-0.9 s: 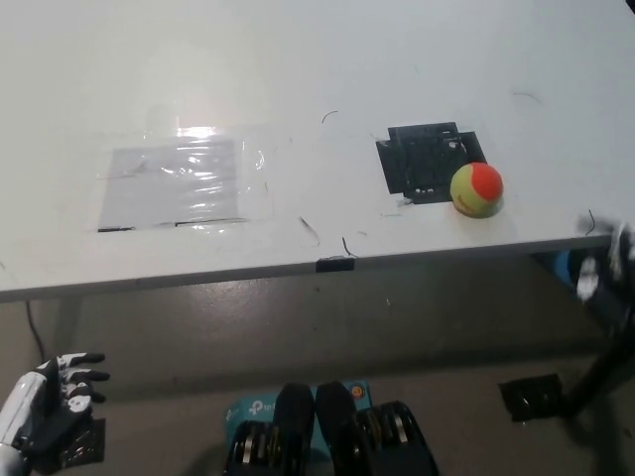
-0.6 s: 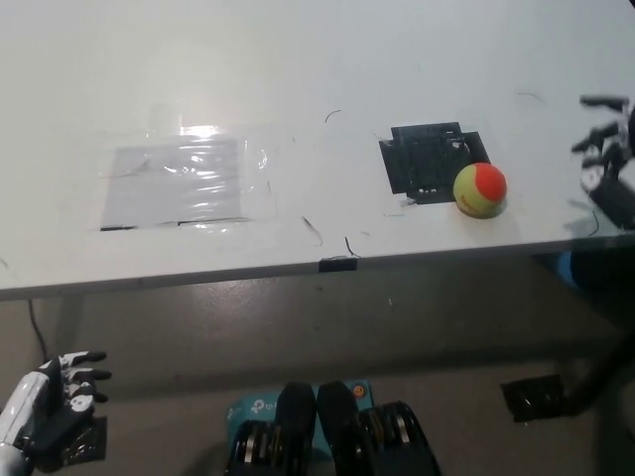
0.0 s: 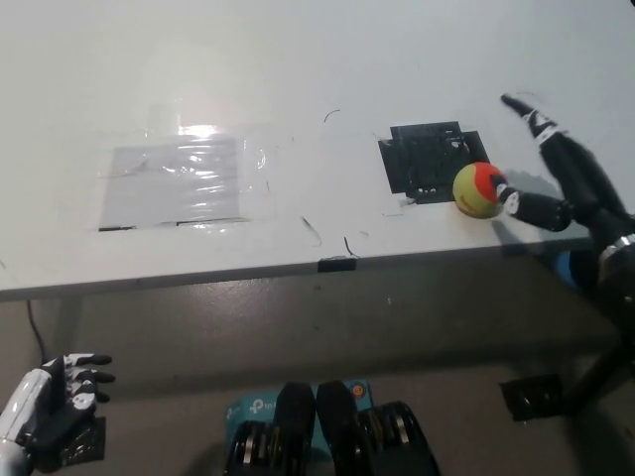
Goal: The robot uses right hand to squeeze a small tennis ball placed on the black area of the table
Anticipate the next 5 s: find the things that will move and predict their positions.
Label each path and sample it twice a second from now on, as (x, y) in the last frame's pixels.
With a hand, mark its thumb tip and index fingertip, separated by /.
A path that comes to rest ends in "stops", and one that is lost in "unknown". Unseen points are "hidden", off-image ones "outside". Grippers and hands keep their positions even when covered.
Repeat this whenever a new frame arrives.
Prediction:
yellow and orange tennis ball: (479, 189) (479, 189) (474, 184) (470, 186) (465, 192) (488, 200) (493, 164) (561, 125) (600, 105) (581, 119) (537, 166)
left robot hand: (89, 384)/(111, 360) (92, 377)/(113, 349) (93, 367)/(116, 340) (95, 358)/(118, 330) (96, 345)/(118, 315) (95, 348)/(119, 318) (97, 351)/(121, 321) (97, 350)/(120, 321) (95, 347)/(118, 316) stops
right robot hand: (494, 178)/(501, 97) (472, 195)/(475, 119) (454, 200)/(451, 141) (453, 196)/(449, 144) (449, 202)/(449, 156) (470, 200)/(479, 167) (484, 153)/(491, 129) (570, 111)/(575, 88) (622, 89)/(625, 68) (597, 102)/(598, 82) (532, 151)/(534, 133)

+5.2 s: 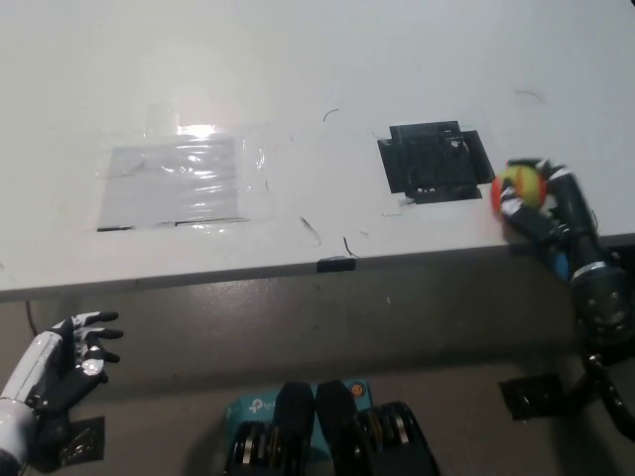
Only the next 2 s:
yellow and orange tennis ball: (519, 192) (469, 184) (440, 151) (420, 130) (420, 130)
left robot hand: (96, 350)/(118, 315) (96, 353)/(119, 320) (95, 352)/(118, 320) (94, 350)/(117, 317) (93, 362)/(117, 330)
right robot hand: (506, 179)/(508, 163) (449, 181)/(453, 146) (438, 186)/(424, 118) (435, 184)/(424, 106) (469, 152)/(472, 77)

